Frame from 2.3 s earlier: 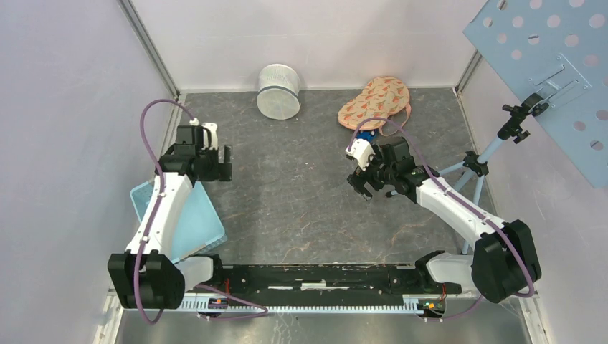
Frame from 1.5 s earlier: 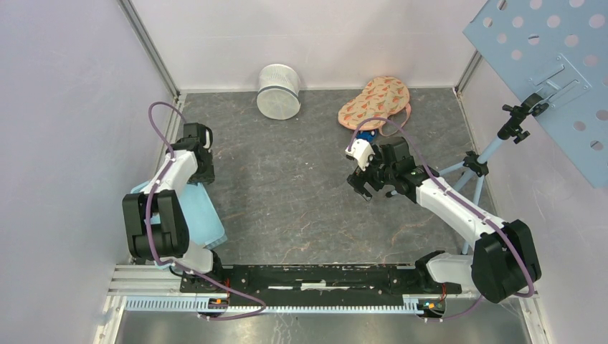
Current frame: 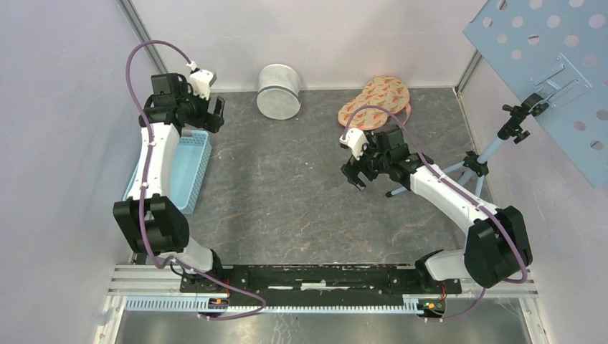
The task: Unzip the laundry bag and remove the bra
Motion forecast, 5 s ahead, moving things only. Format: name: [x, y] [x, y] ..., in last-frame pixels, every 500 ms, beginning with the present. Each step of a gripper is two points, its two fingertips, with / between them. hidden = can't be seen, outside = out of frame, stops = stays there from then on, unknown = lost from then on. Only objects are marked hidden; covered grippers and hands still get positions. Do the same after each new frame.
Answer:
white mesh laundry bag: [279, 91] [279, 91] [281, 93] [280, 95] [282, 120] [283, 150] [276, 161] [274, 160] [282, 163] [288, 164] [293, 163]
robot's left gripper: [199, 111]/[223, 121] [242, 85]/[257, 105] [267, 91]/[274, 102] [271, 97]/[271, 97] [270, 97]/[270, 97] [280, 151]/[280, 151] [259, 144]/[259, 144] [233, 137]/[249, 140] [269, 139]/[281, 138] [317, 151]/[325, 152] [263, 108]/[277, 116]
robot's right gripper: [349, 180]/[362, 158] [346, 180]/[359, 158] [345, 181]/[358, 159] [344, 179]/[357, 157] [344, 172]/[358, 149] [345, 173]/[359, 149] [344, 173]/[358, 150] [340, 174]/[352, 151] [340, 178]/[352, 156] [345, 189]/[355, 165] [334, 188]/[344, 167]

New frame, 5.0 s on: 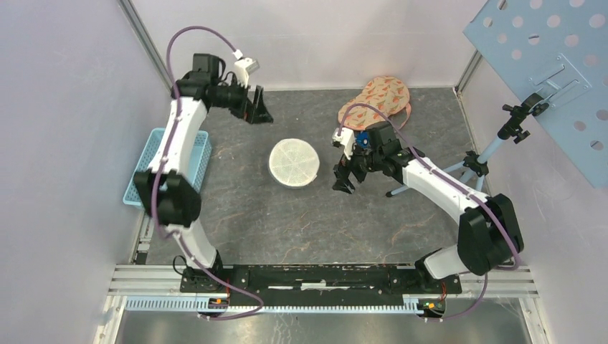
white mesh laundry bag: [294, 163] [287, 166] [281, 169] [282, 170] [283, 168] [283, 168] [285, 170] [287, 179] [288, 201] [289, 216] [289, 220]
robot's left gripper: [259, 112]/[274, 121] [257, 167]/[270, 179] [254, 172]/[265, 191] [248, 169]/[257, 190] [226, 144]/[242, 155] [216, 141]/[233, 147] [215, 146]/[234, 151] [227, 152]/[240, 162] [256, 178]/[261, 201] [266, 197]/[267, 203] [268, 190]/[271, 206]
robot's right gripper: [333, 187]/[342, 166] [305, 190]/[311, 170] [292, 207]/[294, 186] [308, 193]/[311, 166] [276, 201]/[270, 176] [284, 208]/[276, 190] [285, 185]/[283, 180] [284, 174]/[284, 174] [291, 184]/[291, 184] [292, 194]/[292, 194] [292, 201]/[292, 201]

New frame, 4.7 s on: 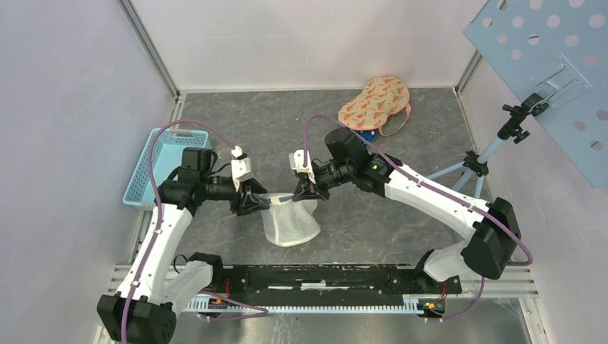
white mesh laundry bag: [290, 219] [288, 220] [294, 197] [302, 176] [305, 175] [303, 178] [302, 183] [300, 184] stops
robot's left gripper: [267, 191]/[270, 205] [271, 199]/[271, 199] [279, 180]/[279, 180] [291, 157]/[291, 157] [292, 155]/[292, 155] [286, 145]/[288, 150] [288, 145]/[292, 152] [289, 151]/[293, 158] [291, 153]/[294, 159] stops
robot's right gripper: [292, 198]/[292, 198] [294, 200]/[293, 197] [307, 195]/[304, 170] [304, 168]/[303, 142] [306, 157]/[306, 153] [307, 162]/[307, 161] [304, 162]/[305, 161] [306, 163]/[306, 163] stops

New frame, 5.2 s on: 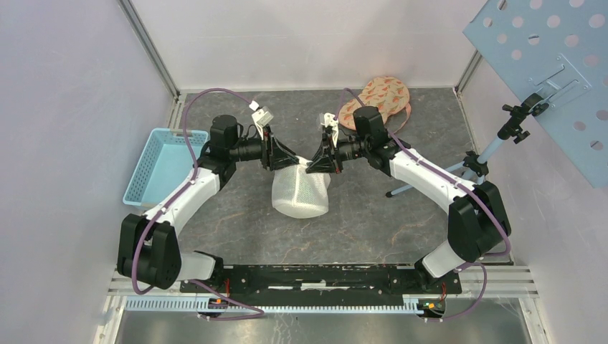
robot's left gripper: [297, 155]/[300, 161] [302, 160]/[305, 166] [304, 160]/[307, 166] [305, 162]/[307, 166] [306, 165]/[306, 165] [303, 165]/[303, 165] stops
robot's right gripper: [306, 170]/[306, 169] [306, 172]/[306, 171] [305, 172]/[305, 171] [305, 172]/[305, 171] [309, 173]/[310, 160] [314, 158]/[317, 147] [313, 164]/[314, 160] [310, 163]/[311, 160] stops

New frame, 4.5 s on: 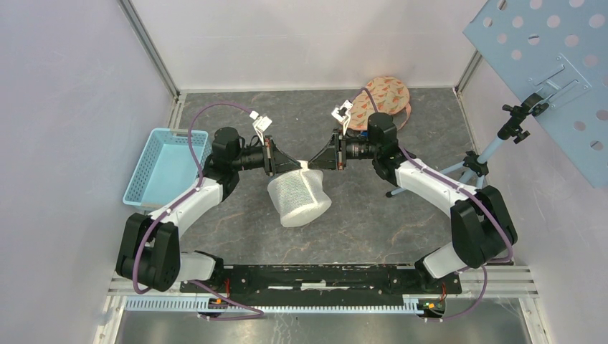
white mesh laundry bag: [298, 195] [297, 193] [296, 189] [294, 187] [291, 185] [287, 190] [287, 193] [289, 195] [290, 196] stops
robot's left gripper: [302, 165]/[302, 165] [300, 162]/[300, 162] [297, 159]/[297, 159] [298, 158]/[298, 158] [293, 155]/[296, 163] [285, 162]/[289, 179] [291, 171]/[292, 176] [294, 176]/[295, 184] [297, 178]/[297, 178] stops
robot's right gripper: [308, 165]/[309, 164] [310, 162]/[310, 162] [317, 156]/[317, 156] [316, 158]/[316, 158] [312, 167]/[312, 167] [307, 172]/[307, 172] [304, 176]/[304, 176] [303, 176]/[303, 176] stops

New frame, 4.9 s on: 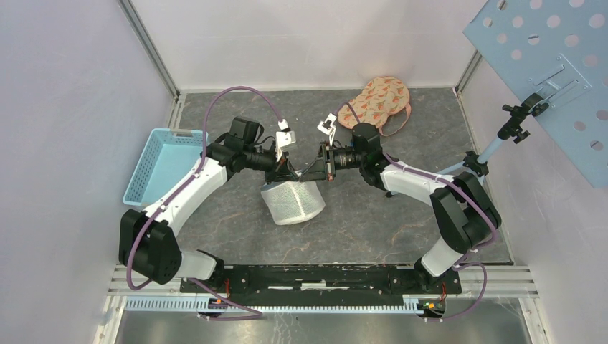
robot's left gripper: [299, 178]/[299, 178] [295, 175]/[295, 175] [291, 166]/[292, 178] [284, 184]/[287, 199] [285, 195]/[285, 195] [292, 180]/[292, 180] [288, 179]/[288, 182] [284, 184]/[286, 201] [291, 198]/[291, 198] [291, 186]/[291, 186] [299, 144]/[299, 144]
robot's right gripper: [299, 178]/[299, 178] [306, 174]/[306, 174] [305, 177]/[305, 177] [293, 195]/[293, 195] [298, 195]/[298, 195] [310, 190]/[310, 190] [308, 189]/[308, 189] [300, 202]/[300, 202] [300, 202]/[300, 202] [314, 189]/[314, 189] [314, 156]/[314, 156]

